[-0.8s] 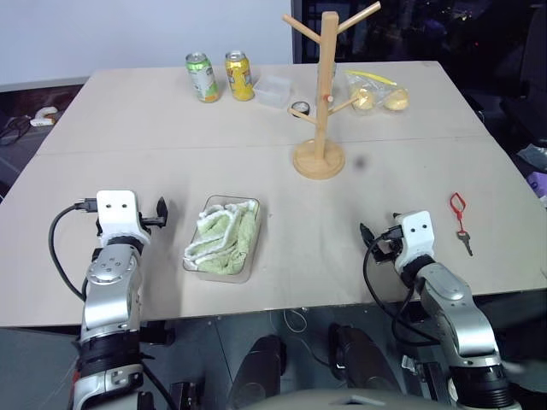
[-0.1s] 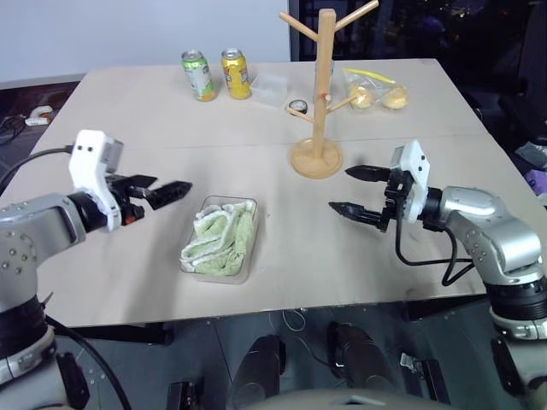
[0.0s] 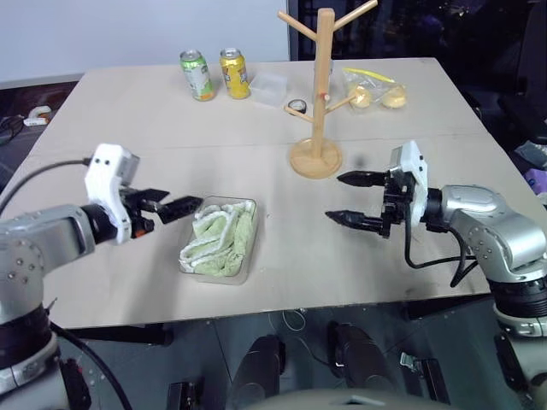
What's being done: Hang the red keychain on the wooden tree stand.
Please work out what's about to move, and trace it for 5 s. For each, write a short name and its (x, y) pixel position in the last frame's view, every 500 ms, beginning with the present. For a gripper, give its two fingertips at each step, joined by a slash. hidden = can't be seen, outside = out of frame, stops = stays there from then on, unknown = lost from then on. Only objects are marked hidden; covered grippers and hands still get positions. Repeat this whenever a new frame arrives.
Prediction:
clear container with green towel: (220, 239) (221, 238) (197, 205) (72, 183) (76, 182) (80, 181) (84, 180) (80, 187) (79, 189) (76, 190) (79, 186)
red keychain with key: hidden hidden hidden hidden hidden hidden (463, 222) (460, 221) (459, 221) (441, 211) (369, 151)
left gripper: (170, 193)/(203, 200) (187, 232)/(209, 239) (176, 207)/(183, 232) (80, 206)/(88, 200) (148, 183)/(162, 190) (216, 160)/(236, 180) (293, 145)/(314, 181) (327, 160)/(340, 200) (331, 164)/(343, 206) (323, 159)/(336, 200) (275, 132)/(297, 161)
right gripper: (325, 214)/(337, 178) (312, 231)/(317, 188) (304, 223)/(313, 180) (286, 205)/(296, 160) (327, 205)/(345, 171) (367, 205)/(394, 182) (416, 208)/(453, 196) (433, 208)/(468, 204) (443, 211)/(459, 208) (431, 208)/(439, 205) (365, 151)/(370, 146)

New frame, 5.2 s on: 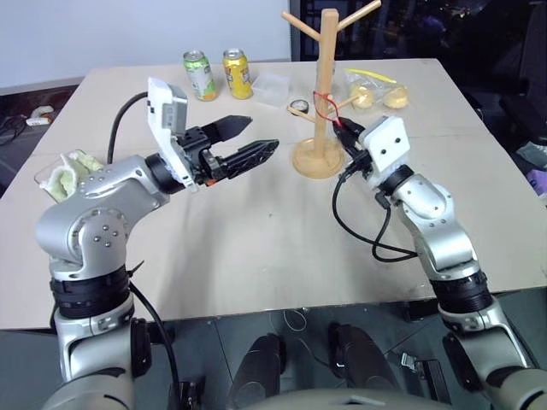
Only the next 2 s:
red keychain with key: (335, 121) (336, 116) (331, 116) (326, 119) (317, 120)
left gripper: (252, 120)/(279, 142) (261, 112)/(288, 135) (265, 108)/(293, 133) stops
right gripper: (333, 122)/(338, 117) (335, 111)/(340, 105) (332, 109)/(339, 102) (329, 116)/(344, 106) (322, 122)/(349, 103)

